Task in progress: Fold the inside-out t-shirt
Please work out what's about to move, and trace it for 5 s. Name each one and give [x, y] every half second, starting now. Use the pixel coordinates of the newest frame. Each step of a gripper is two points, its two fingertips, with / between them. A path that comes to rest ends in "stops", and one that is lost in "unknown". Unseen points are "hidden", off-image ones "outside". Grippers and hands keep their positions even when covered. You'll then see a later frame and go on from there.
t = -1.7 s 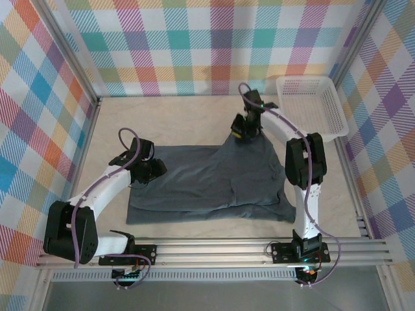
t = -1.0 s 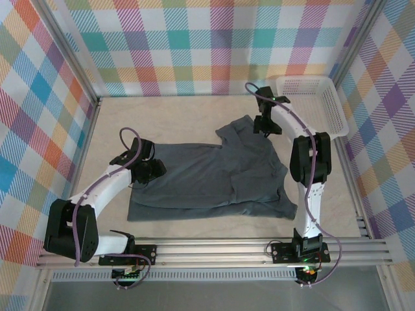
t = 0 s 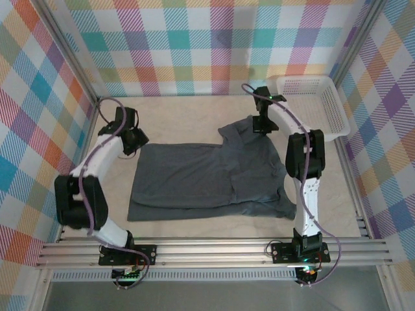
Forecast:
grey t-shirt: [214, 177] [214, 177] [214, 177] [214, 177] [213, 177] [210, 178] [208, 178] [208, 181] [209, 186] [210, 189] [209, 190]
robot's left gripper: [132, 147]/[142, 141] [142, 145]/[150, 140] [142, 149]/[149, 145] [138, 148]/[147, 142] [145, 146]/[145, 146] [136, 149]/[136, 149] [134, 142]/[134, 142] [130, 154]/[130, 154] [126, 162]/[126, 162] [126, 186]/[131, 183] [124, 168]/[134, 161]
robot's right gripper: [265, 131]/[265, 131] [265, 130]/[265, 130] [265, 130]/[265, 130] [265, 130]/[265, 130] [265, 131]/[265, 131] [266, 136]/[266, 136] [270, 131]/[270, 131] [276, 139]/[276, 139] [281, 152]/[281, 152] [278, 177]/[285, 180] [270, 150]/[280, 155]

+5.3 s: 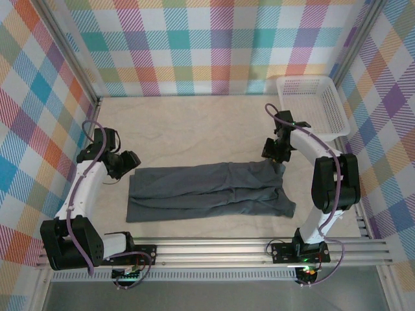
grey t-shirt: [209, 190] [209, 190] [209, 191] [209, 191] [209, 191] [208, 192] [208, 192] [208, 192] [209, 176] [189, 161] [187, 160]
robot's left gripper: [126, 170]/[136, 163] [127, 171]/[137, 164] [127, 171]/[137, 164] [131, 171]/[141, 165] [149, 166]/[159, 160] [150, 166]/[160, 161] [156, 170]/[164, 166] [166, 190]/[166, 190] [179, 159]/[179, 159] [192, 117]/[192, 117] [167, 119]/[174, 114]
robot's right gripper: [266, 157]/[272, 159] [268, 154]/[277, 157] [269, 160]/[269, 160] [271, 189]/[284, 198] [245, 175]/[259, 179] [243, 179]/[243, 179] [243, 200]/[256, 204] [265, 189]/[266, 189] [257, 182]/[257, 182] [191, 194]/[192, 194] [214, 181]/[224, 183]

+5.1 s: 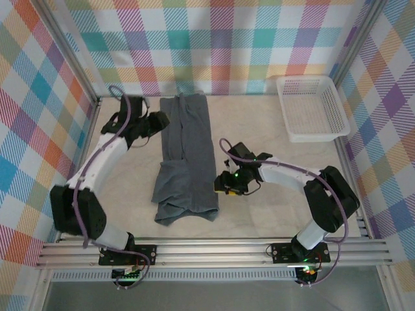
grey t-shirt: [187, 159] [187, 159] [187, 159] [189, 163] [192, 167] [193, 162] [193, 150] [192, 139] [194, 146] [196, 164] [201, 176]
robot's left gripper: [160, 125]/[167, 121] [152, 174]/[163, 167] [154, 199]/[164, 191] [166, 204]/[175, 197] [172, 202]/[172, 202] [176, 198]/[176, 198] [170, 121]/[171, 119] [157, 139]/[167, 130] [173, 155]/[176, 152] [175, 188]/[175, 188] [174, 191]/[183, 186]
robot's right gripper: [216, 190]/[226, 192] [207, 202]/[216, 205] [210, 197]/[210, 197] [210, 198]/[210, 198] [216, 202]/[216, 202] [220, 193]/[220, 193] [208, 113]/[211, 114] [218, 130]/[235, 136] [215, 151]/[223, 154] [230, 184]/[230, 184] [222, 176]/[233, 178]

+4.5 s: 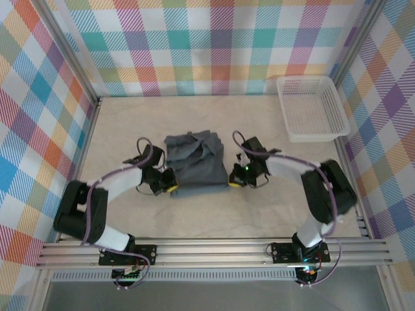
grey t-shirt: [196, 164] [201, 176] [204, 185] [201, 179] [197, 173] [197, 173] [198, 175] [199, 178] [202, 183] [204, 187] [203, 186]
robot's left gripper: [175, 186]/[175, 186] [174, 192]/[183, 186] [181, 181]/[181, 181] [175, 147]/[183, 141] [168, 154]/[172, 152] [183, 197]/[183, 197] [176, 181]/[178, 180] [185, 205]/[185, 205] [176, 183]/[184, 181] [169, 178]/[179, 175] [174, 156]/[174, 156]
robot's right gripper: [230, 183]/[230, 183] [222, 176]/[234, 179] [222, 171]/[222, 171] [224, 137]/[230, 141] [231, 150]/[235, 152] [217, 168]/[220, 168] [218, 174]/[222, 175] [218, 184]/[221, 184] [218, 180]/[223, 181] [215, 175]/[226, 176] [216, 175]/[227, 177]

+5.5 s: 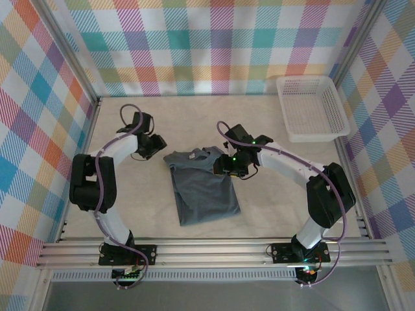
grey t-shirt: [203, 186] [203, 186] [205, 187] [206, 187] [206, 187] [208, 187] [209, 188] [209, 188] [203, 169] [197, 130] [202, 163]
robot's left gripper: [154, 153]/[163, 147] [163, 166]/[172, 157] [174, 162]/[181, 157] [168, 159]/[178, 155] [173, 160]/[179, 158] [185, 157]/[185, 157] [186, 157]/[187, 157] [188, 156]/[189, 156] [189, 157]/[189, 156] [172, 102]/[173, 102] [180, 187]/[181, 187]
robot's right gripper: [216, 173]/[228, 174] [215, 174]/[227, 176] [218, 172]/[230, 174] [225, 164]/[238, 167] [226, 166]/[238, 170] [227, 158]/[244, 163] [224, 156]/[237, 160] [223, 157]/[229, 160] [215, 160]/[215, 161] [215, 105]/[215, 105] [227, 186]/[228, 186]

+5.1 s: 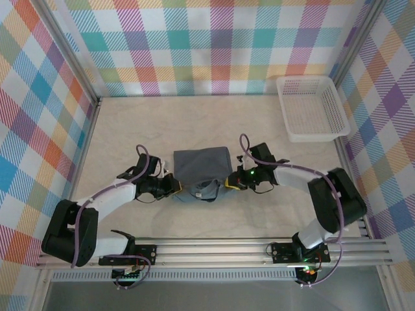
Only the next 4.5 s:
grey t-shirt: [203, 176] [203, 161] [202, 161] [182, 154] [162, 148] [141, 142] [143, 140] [134, 128] [121, 115] [121, 113]
robot's left gripper: [179, 189]/[180, 189] [179, 147]/[180, 147] [172, 152]/[178, 150] [179, 148]/[188, 145] [164, 156]/[175, 154] [131, 159]/[147, 149] [146, 156]/[154, 147] [141, 135]/[144, 133] [126, 124]/[131, 120] [124, 127]/[133, 119]
robot's right gripper: [227, 185]/[227, 185] [222, 149]/[222, 149] [224, 152]/[232, 154] [211, 160]/[221, 161] [206, 164]/[215, 167] [150, 148]/[159, 151] [204, 136]/[217, 138] [218, 145]/[231, 148] [226, 143]/[239, 147] [239, 136]/[256, 142]

